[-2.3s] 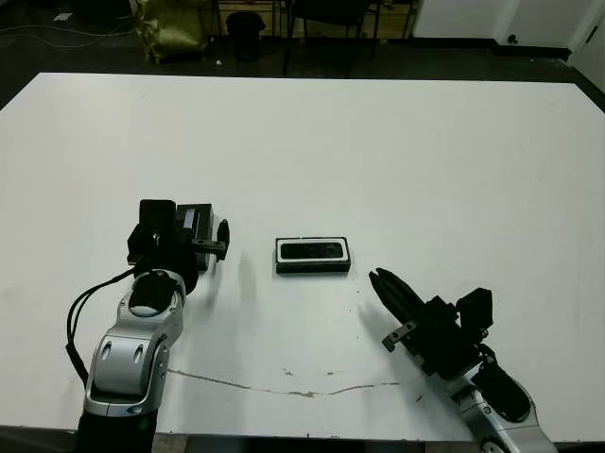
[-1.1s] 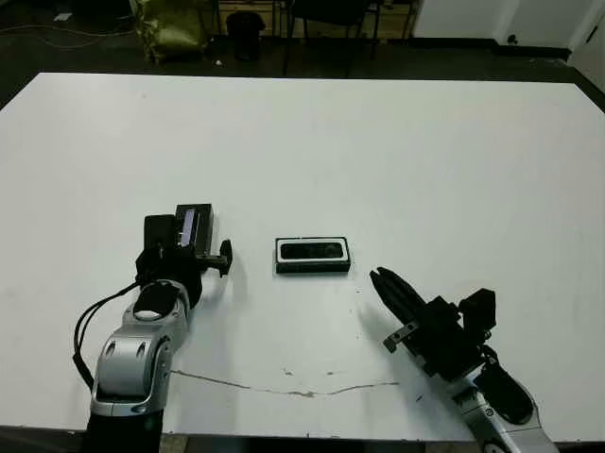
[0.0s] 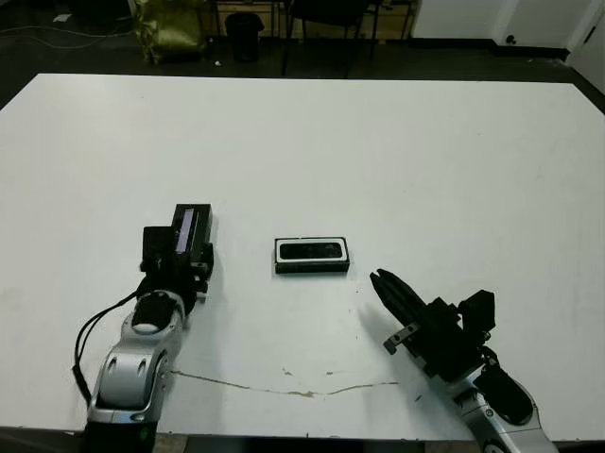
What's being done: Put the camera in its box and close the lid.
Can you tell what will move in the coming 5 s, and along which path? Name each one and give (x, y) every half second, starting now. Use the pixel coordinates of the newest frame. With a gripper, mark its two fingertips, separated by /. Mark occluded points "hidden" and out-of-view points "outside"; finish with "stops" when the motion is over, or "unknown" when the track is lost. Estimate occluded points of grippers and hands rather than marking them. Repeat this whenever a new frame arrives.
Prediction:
black box lid: (190, 237) (188, 246) (214, 165) (259, 182) (305, 199) (323, 212) (321, 222) (320, 232) (326, 235) (321, 231) (319, 237)
left gripper: (171, 245)/(210, 243) (170, 247)/(210, 255) (197, 160)/(228, 191) (244, 169)/(264, 205) (292, 178)/(300, 220) (310, 189)/(314, 232) (308, 200)/(312, 242) (307, 212)/(311, 252) (313, 216)/(317, 255) (308, 212)/(312, 252) (305, 216)/(308, 257)

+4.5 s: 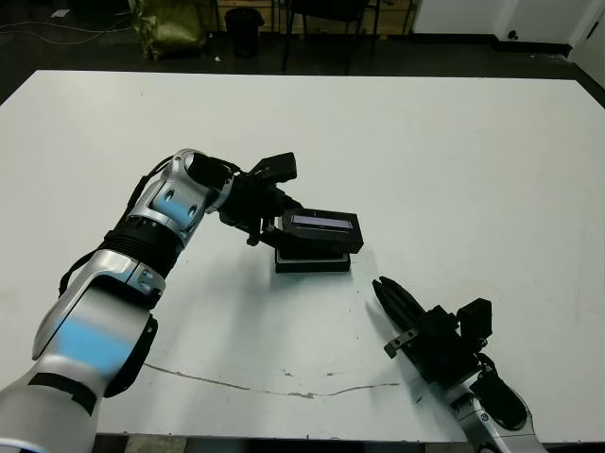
black box lid: (321, 231) (319, 237) (324, 243) (321, 244) (317, 245) (314, 247) (311, 247) (311, 248) (314, 252) (315, 253) (312, 248)
left gripper: (308, 212)/(312, 252) (305, 216)/(308, 257) (310, 221)/(311, 261) (305, 223)/(305, 264) (300, 226)/(299, 266) (295, 228)/(295, 268) (292, 230)/(293, 271) (291, 231)/(294, 273) (295, 235)/(294, 277) (296, 237)/(292, 279) (291, 235)/(291, 276)

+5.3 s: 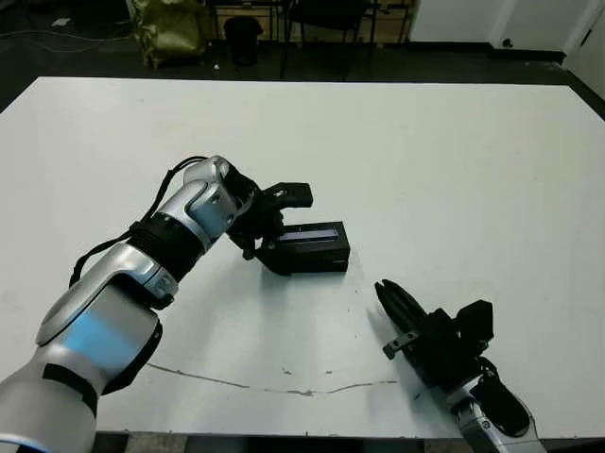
left gripper: (288, 233)/(290, 274) (288, 233)/(290, 274) (288, 233)/(290, 274) (296, 223)/(288, 275) (301, 217)/(287, 276) (299, 217)/(285, 277) (291, 218)/(279, 280) (281, 219)/(273, 285) (263, 215)/(263, 281) (225, 216)/(240, 266) (226, 213)/(241, 260)

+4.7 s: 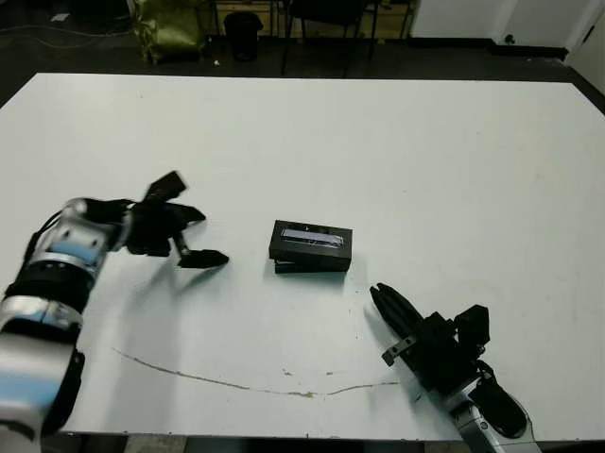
left gripper: (206, 218)/(229, 260) (239, 209)/(249, 261) (272, 200)/(269, 262) (289, 197)/(282, 259) (290, 193)/(284, 253) (289, 197)/(285, 254) (289, 202)/(286, 257) (289, 205)/(287, 259) (290, 213)/(286, 264) stops
right gripper: (371, 287)/(378, 283) (376, 286)/(384, 282) (382, 285)/(390, 282) (385, 286)/(393, 283) stops

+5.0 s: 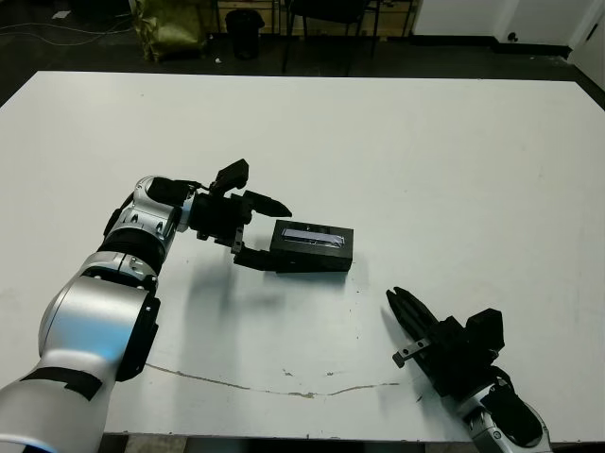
black box lid: (311, 245) (314, 242) (318, 239) (318, 233) (310, 180) (313, 188) (318, 211) (323, 223) (330, 242) (327, 245) (323, 248)
left gripper: (292, 214)/(288, 264) (292, 219)/(292, 259) (292, 224)/(295, 253) (292, 220)/(296, 246) (279, 178)/(290, 200) (280, 182)/(290, 211) (286, 196)/(293, 231) (293, 204)/(297, 239) (302, 222)/(304, 255) (299, 224)/(300, 258) (296, 225)/(296, 261)

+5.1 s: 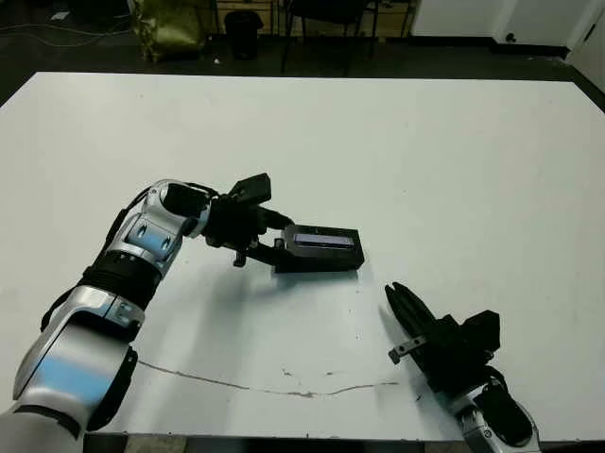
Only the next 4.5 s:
black box lid: (322, 248) (317, 249) (311, 251) stops
left gripper: (296, 226)/(295, 261) (289, 229)/(289, 264) (282, 232)/(284, 267) (281, 236)/(284, 271) (270, 237)/(277, 272) (211, 226)/(228, 258) (152, 216)/(179, 244) (176, 213)/(201, 233) (256, 216)/(270, 224) (303, 218)/(311, 219)

